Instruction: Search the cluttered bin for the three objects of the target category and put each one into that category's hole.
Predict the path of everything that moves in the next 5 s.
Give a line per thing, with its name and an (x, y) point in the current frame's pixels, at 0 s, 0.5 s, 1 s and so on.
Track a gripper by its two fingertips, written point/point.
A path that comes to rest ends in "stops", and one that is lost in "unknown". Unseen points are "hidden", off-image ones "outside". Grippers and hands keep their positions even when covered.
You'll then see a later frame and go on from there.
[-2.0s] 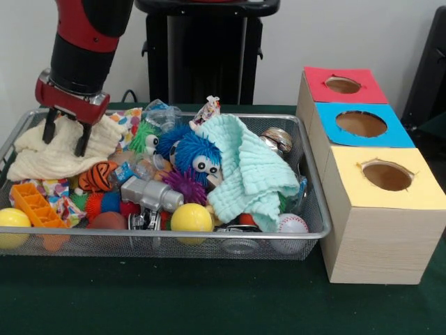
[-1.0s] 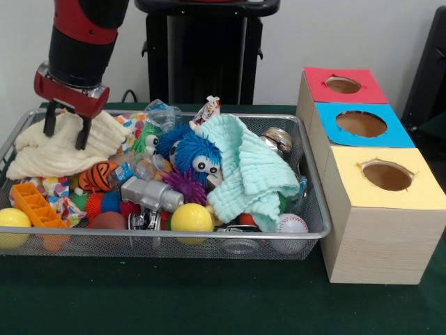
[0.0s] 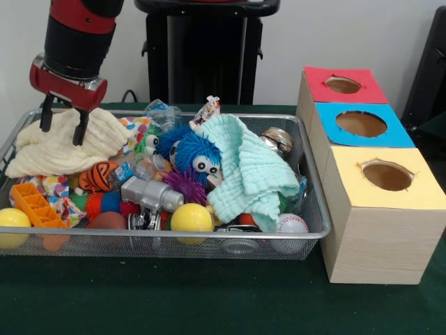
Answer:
crushed clear plastic bottle with blue label: (135, 170) (135, 170) (135, 170) (135, 170) (135, 170) (135, 170) (137, 168) (144, 159) (145, 154) (146, 157) (137, 168)
gripper: (67, 142)/(43, 132) (69, 140)/(44, 130) (82, 142)/(57, 132) (112, 143)/(87, 133) (126, 148)/(103, 138) (124, 168)/(106, 157) (144, 176)/(127, 165) (181, 159)/(162, 148) (177, 157)/(159, 146) (174, 170)/(157, 158) (168, 172)/(151, 160)

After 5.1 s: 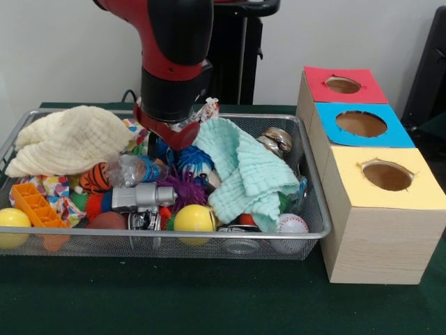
crushed clear plastic bottle with blue label: (135, 171) (133, 173) (132, 173) (124, 175) (99, 185) (103, 184) (109, 180) (127, 169) (161, 152) (177, 138) (175, 131)
blue spiky ball with eyes: (196, 165) (197, 163) (195, 161) (194, 161) (194, 161) (194, 161) (195, 161) (197, 161) (206, 157) (220, 153) (211, 154)
mint green cloth: (247, 173) (247, 173) (247, 173) (247, 173) (247, 173) (247, 173) (247, 173) (247, 173) (250, 174) (256, 175) (254, 175)
gripper: (167, 173)/(150, 161) (163, 168)/(145, 155) (160, 162)/(142, 149) (141, 171)/(124, 158) (114, 188)/(99, 174) (116, 186)/(106, 177) (118, 181)/(111, 175) (131, 171)/(124, 165) (172, 151)/(165, 145) (191, 135)/(183, 130) (183, 130)/(175, 125)

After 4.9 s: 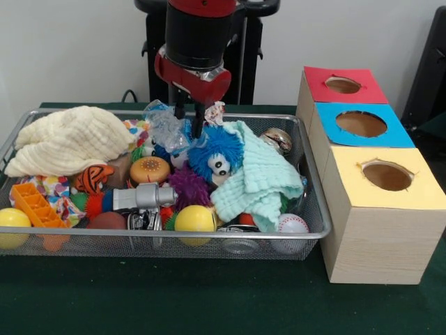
crushed clear plastic bottle with blue label: (174, 133) (196, 118) (234, 104) (258, 107) (275, 106) (282, 103) (295, 94) (327, 77) (363, 83) (377, 99) (379, 105)
blue spiky ball with eyes: (215, 154) (205, 155) stops
gripper: (185, 132)/(177, 127) (199, 119)/(190, 115) (245, 97)/(237, 93) (264, 103)/(255, 100) (282, 100)/(274, 97) (289, 97)/(280, 94) (298, 90)/(289, 88) (329, 67)/(319, 65) (371, 74)/(361, 71) (382, 93)/(372, 91) (387, 100)/(378, 97)

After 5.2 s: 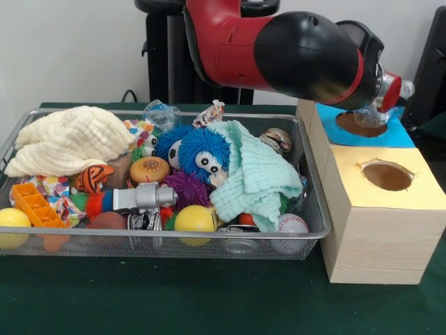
crushed clear plastic bottle with blue label: (380, 107) (378, 109) (376, 110) (372, 110) (371, 111) (362, 128) hidden hidden hidden hidden hidden
gripper: (388, 100)/(378, 97) (388, 107)/(366, 99) (387, 109)/(364, 102) (383, 111)/(360, 104) (384, 111)/(361, 104) (376, 119)/(352, 113) (356, 131)/(331, 125) (344, 121)/(318, 116) (314, 132)/(287, 126) (220, 218)/(191, 207) (184, 175)/(160, 163)

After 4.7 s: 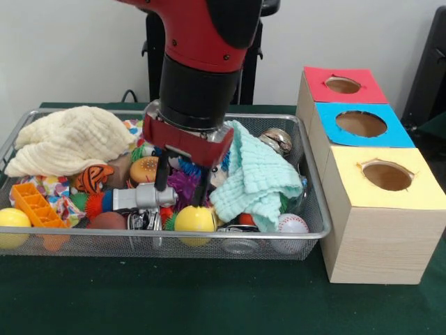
gripper: (186, 202)/(159, 190) (191, 141)/(169, 129) (188, 129)/(167, 118) (144, 149)/(125, 139) (134, 144)/(114, 133) (155, 140)/(136, 131) (162, 149)/(142, 140) (163, 129)/(143, 121) (170, 94)/(148, 86) (168, 88)/(143, 79) (166, 90)/(142, 82)

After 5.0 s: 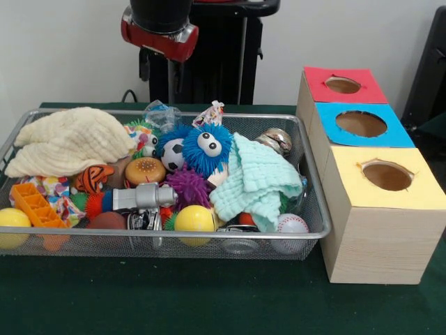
gripper: (166, 90)/(142, 82) (175, 76)/(154, 68) (183, 87)/(163, 80) (186, 112)/(167, 106) (189, 113)/(171, 106) (190, 112)/(172, 105) (185, 114)/(166, 107) (180, 112)/(161, 105) (179, 112)/(159, 105) (174, 114)/(155, 107) (169, 117)/(151, 110)

